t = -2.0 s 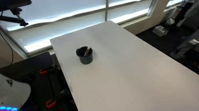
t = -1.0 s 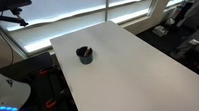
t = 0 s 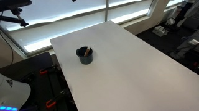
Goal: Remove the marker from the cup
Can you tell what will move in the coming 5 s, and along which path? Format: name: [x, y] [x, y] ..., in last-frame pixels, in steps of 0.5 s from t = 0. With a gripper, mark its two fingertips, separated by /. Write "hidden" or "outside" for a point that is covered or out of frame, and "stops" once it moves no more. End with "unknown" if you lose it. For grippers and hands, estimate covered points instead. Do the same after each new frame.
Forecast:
gripper: outside [79, 15]/[74, 11] [86, 18]/[82, 13] [90, 21]/[84, 15] [90, 20]/[83, 16] [88, 34]/[81, 31] [92, 41]/[84, 36] [93, 44]/[85, 39] [92, 50]/[85, 46] [92, 52]/[88, 49] [93, 53]/[88, 50]

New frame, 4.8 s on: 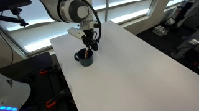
gripper: [92, 52]/[89, 50] [94, 49]/[87, 45] [90, 48]/[82, 44] [84, 52]/[76, 47] [89, 54]/[80, 49] [92, 55]/[83, 50] [92, 53]/[83, 49] [89, 50]/[80, 45] [88, 50]/[78, 45] [91, 52]/[80, 48] [91, 54]/[85, 52]

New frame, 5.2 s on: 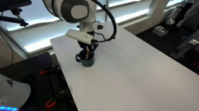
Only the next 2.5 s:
orange and white marker: [87, 55] [88, 55] [87, 55] [87, 54] [84, 49] [79, 40]
gripper: [91, 55]/[86, 53] [92, 56]/[87, 54] [90, 56]/[88, 55] [90, 55]/[87, 54] [88, 47]/[86, 46] [83, 39]/[81, 38]

